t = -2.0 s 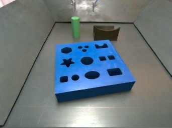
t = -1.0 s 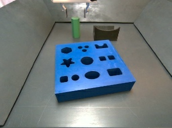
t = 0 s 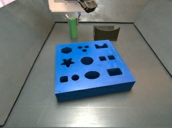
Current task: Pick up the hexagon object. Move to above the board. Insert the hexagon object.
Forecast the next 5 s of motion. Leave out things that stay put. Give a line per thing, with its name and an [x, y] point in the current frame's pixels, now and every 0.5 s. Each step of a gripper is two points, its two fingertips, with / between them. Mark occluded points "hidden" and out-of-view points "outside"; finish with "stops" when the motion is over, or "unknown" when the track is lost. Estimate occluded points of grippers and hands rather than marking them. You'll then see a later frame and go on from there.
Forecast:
green hexagonal peg: [73, 28] [74, 27] [73, 27] [65, 21] [58, 12] [52, 3] hidden hidden hidden hidden hidden
gripper: [78, 25]/[71, 25] [79, 24]/[72, 25] [78, 25]/[71, 25] [70, 19]/[63, 19] [63, 10]/[55, 10] outside outside outside outside stops

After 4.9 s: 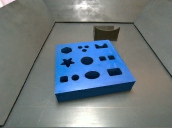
green hexagonal peg: hidden hidden hidden hidden hidden [82, 0] [81, 0] [84, 0] [84, 0] [79, 21] [78, 35]
gripper: outside outside outside outside outside outside outside outside outside [84, 18]/[73, 19] [82, 31]/[73, 32]

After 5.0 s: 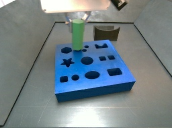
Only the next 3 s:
green hexagonal peg: [78, 35] [71, 36] [67, 38] [65, 39] [67, 44] [69, 46] [69, 46]
gripper: [82, 31]/[73, 32] [69, 33]/[59, 34] [72, 34]/[62, 35] [71, 35]/[61, 36] [73, 41]/[63, 42] [74, 43]/[65, 43] [75, 43]/[66, 44]

